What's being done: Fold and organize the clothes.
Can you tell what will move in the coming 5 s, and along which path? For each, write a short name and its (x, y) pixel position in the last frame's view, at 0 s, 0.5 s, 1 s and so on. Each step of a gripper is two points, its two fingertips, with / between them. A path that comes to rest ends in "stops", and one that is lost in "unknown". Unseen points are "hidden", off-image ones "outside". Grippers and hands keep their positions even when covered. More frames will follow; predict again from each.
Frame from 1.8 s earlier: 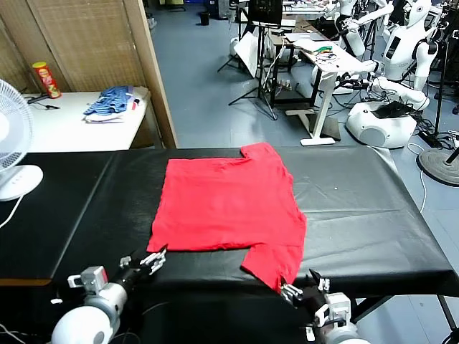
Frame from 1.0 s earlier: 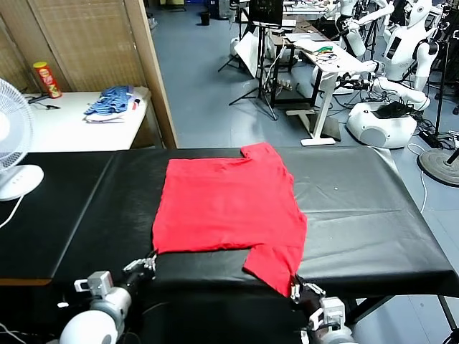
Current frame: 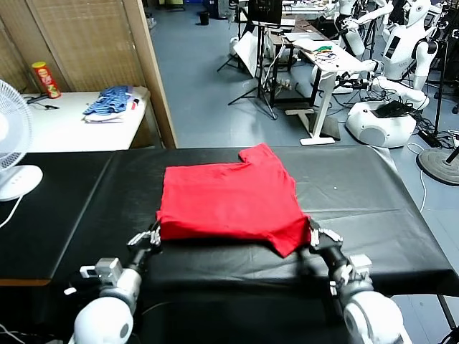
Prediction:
red T-shirt: (233, 199) (232, 198) (231, 197) (231, 197) (234, 199) (234, 210) (234, 214) (235, 216) stops
robot's left gripper: (160, 220)/(162, 220) (159, 217)/(161, 217) (151, 225)/(175, 225) (157, 235)/(175, 233) (160, 235)/(162, 236) (151, 249)/(154, 249) (138, 262)/(161, 266) (143, 211)/(170, 211) (158, 184)/(180, 182) (163, 181)/(184, 179) (170, 182)/(174, 181)
robot's right gripper: (303, 202)/(301, 203) (293, 197)/(290, 198) (310, 216)/(285, 224) (302, 227)/(294, 230) (307, 233)/(305, 234) (311, 253)/(308, 253) (328, 237)/(300, 243) (314, 175)/(289, 179) (295, 161)/(273, 164) (288, 166)/(267, 168) (275, 167)/(272, 167)

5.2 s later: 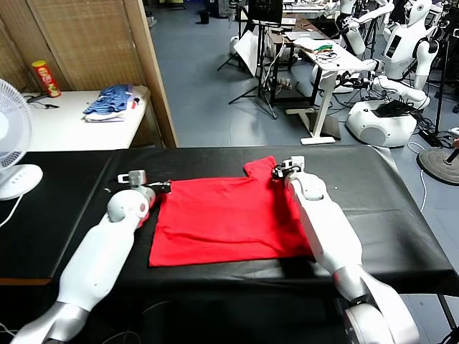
red T-shirt: (235, 218) (229, 214) (231, 226) (232, 230) (233, 231) (233, 231) (230, 229) (228, 227) (227, 227) (224, 227) (218, 226)
robot's left gripper: (170, 181)/(172, 181) (161, 177)/(163, 177) (158, 199)/(161, 199) (163, 226)/(165, 226) (153, 217)/(177, 220) (160, 211)/(183, 209) (167, 208)/(169, 208) (153, 202)/(167, 203) (145, 214)/(169, 211) (155, 229)/(171, 228) (145, 224)/(147, 224)
robot's right gripper: (276, 164)/(274, 164) (282, 164)/(280, 164) (297, 203)/(295, 203) (298, 214)/(295, 215) (321, 194)/(295, 198) (306, 195)/(288, 196) (294, 195)/(292, 195) (304, 197)/(287, 199) (311, 203)/(285, 206) (309, 201)/(283, 205) (309, 200)/(282, 204)

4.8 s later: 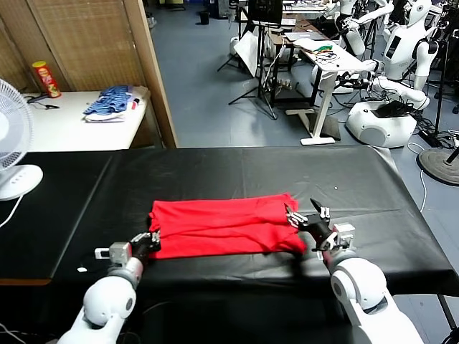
red T-shirt: (223, 226) (210, 225) (196, 223) (208, 223) (208, 223) (208, 224) (208, 224) (208, 224) (208, 224) (186, 221) (119, 213)
robot's left gripper: (159, 226)/(162, 226) (107, 213)/(110, 214) (176, 216)/(178, 216) (220, 207)/(222, 207) (225, 207)/(229, 207) (214, 200)/(236, 197) (174, 214)/(197, 211) (172, 221)/(191, 212) (174, 221)/(184, 214) (163, 215)/(165, 214) (88, 194)/(91, 194)
robot's right gripper: (308, 199)/(282, 204) (307, 203)/(280, 207) (312, 209)/(285, 213) (310, 213)/(282, 217) (304, 213)/(277, 218) (273, 212)/(248, 221) (254, 212)/(231, 225) (264, 200)/(239, 208) (270, 197)/(244, 204) (289, 207)/(262, 212) (296, 214)/(269, 219)

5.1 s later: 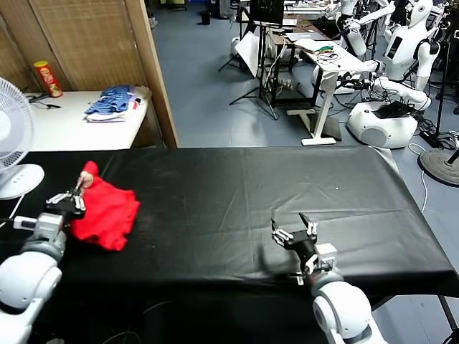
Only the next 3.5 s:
red T-shirt: (104, 211) (131, 212) (165, 226) (167, 225) (176, 220) (198, 214) (202, 213) (202, 213)
robot's left gripper: (78, 187)/(82, 188) (150, 201)/(153, 202) (184, 204)/(204, 207) (159, 200)/(187, 204) (148, 204)/(177, 208) (137, 212)/(166, 215) (128, 222)/(158, 224) (121, 257)/(152, 257)
robot's right gripper: (296, 215)/(268, 220) (303, 220)/(275, 225) (264, 227)/(239, 236) (214, 225)/(192, 231) (210, 208)/(208, 209) (276, 208)/(255, 220) (309, 233)/(281, 241) (314, 261)/(284, 268)

